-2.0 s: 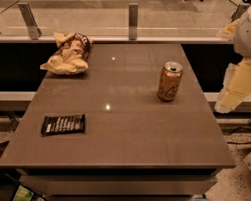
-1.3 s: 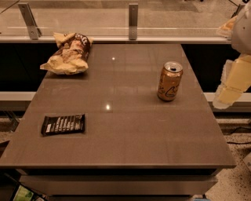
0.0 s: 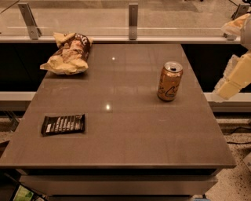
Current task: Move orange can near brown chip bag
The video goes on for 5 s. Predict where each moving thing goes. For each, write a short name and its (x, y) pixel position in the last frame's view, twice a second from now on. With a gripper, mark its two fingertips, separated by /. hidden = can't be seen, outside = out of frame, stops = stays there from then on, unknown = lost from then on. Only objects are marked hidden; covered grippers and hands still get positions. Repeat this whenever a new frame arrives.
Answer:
robot gripper: (216, 98)/(223, 29) (211, 95)/(226, 29) (202, 91)/(226, 30) (189, 86)/(216, 32) (178, 86)/(205, 39) (170, 89)/(196, 46) (165, 91)/(191, 49) (163, 94)/(189, 55) (160, 99)/(186, 62) (156, 96)/(179, 66) (155, 87)/(175, 70)

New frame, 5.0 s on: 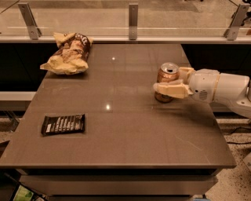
orange soda can: (167, 82) (166, 83) (162, 79) (155, 73) (148, 66) (140, 60) (131, 54) (121, 51) (113, 52) (106, 53) (101, 55)
robot gripper: (155, 87)/(175, 70) (156, 85)/(173, 70) (152, 81)/(169, 66) (146, 75)/(163, 60) (138, 68)/(155, 53) (130, 61)/(147, 47) (121, 54)/(138, 42) (111, 51)/(127, 39) (103, 52)/(119, 40) (97, 53)/(112, 42) (91, 55)/(107, 44)

